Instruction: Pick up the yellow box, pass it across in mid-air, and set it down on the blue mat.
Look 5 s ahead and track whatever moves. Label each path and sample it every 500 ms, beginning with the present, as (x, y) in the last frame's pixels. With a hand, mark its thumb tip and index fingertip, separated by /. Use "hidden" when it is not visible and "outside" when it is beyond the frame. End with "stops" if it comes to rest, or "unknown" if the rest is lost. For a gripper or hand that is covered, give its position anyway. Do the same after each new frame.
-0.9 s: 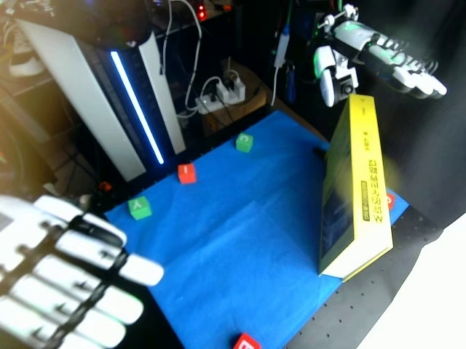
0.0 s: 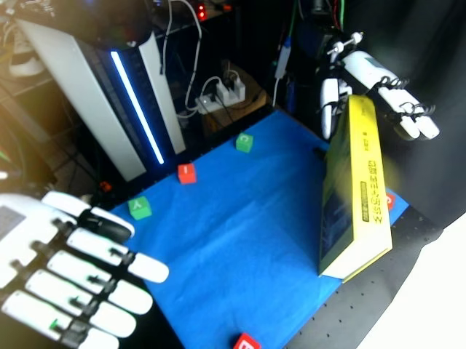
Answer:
yellow box: (352, 189) (339, 183) (310, 169) (269, 173) (250, 180) (247, 178) (243, 189) (238, 203) (220, 216) (210, 226) (208, 234)
left robot hand: (131, 232)/(166, 274) (134, 232)/(170, 270) (136, 228)/(173, 262) (164, 202)/(206, 206) (184, 189)/(230, 178) (187, 190)/(234, 189) (179, 195)/(227, 199) (167, 201)/(216, 208) (150, 215)/(194, 230) (146, 225)/(191, 252) (151, 230)/(204, 271)
right robot hand: (327, 137)/(414, 137) (321, 134)/(378, 136) (305, 116)/(345, 123) (281, 114)/(317, 129) (267, 115)/(299, 134) (262, 106)/(287, 126) (266, 108)/(311, 115) (274, 114)/(344, 104) (297, 111)/(377, 92) (309, 107)/(391, 87) (310, 103)/(393, 85)

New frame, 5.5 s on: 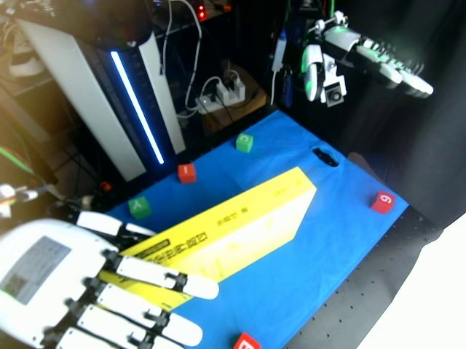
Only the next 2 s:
left robot hand: (157, 236)/(216, 291) (160, 211)/(214, 245) (137, 191)/(188, 208) (124, 183)/(163, 172) (116, 179)/(140, 136)
right robot hand: (312, 99)/(395, 84) (309, 100)/(392, 85) (313, 93)/(397, 74) (323, 83)/(408, 51) (335, 71)/(421, 26)

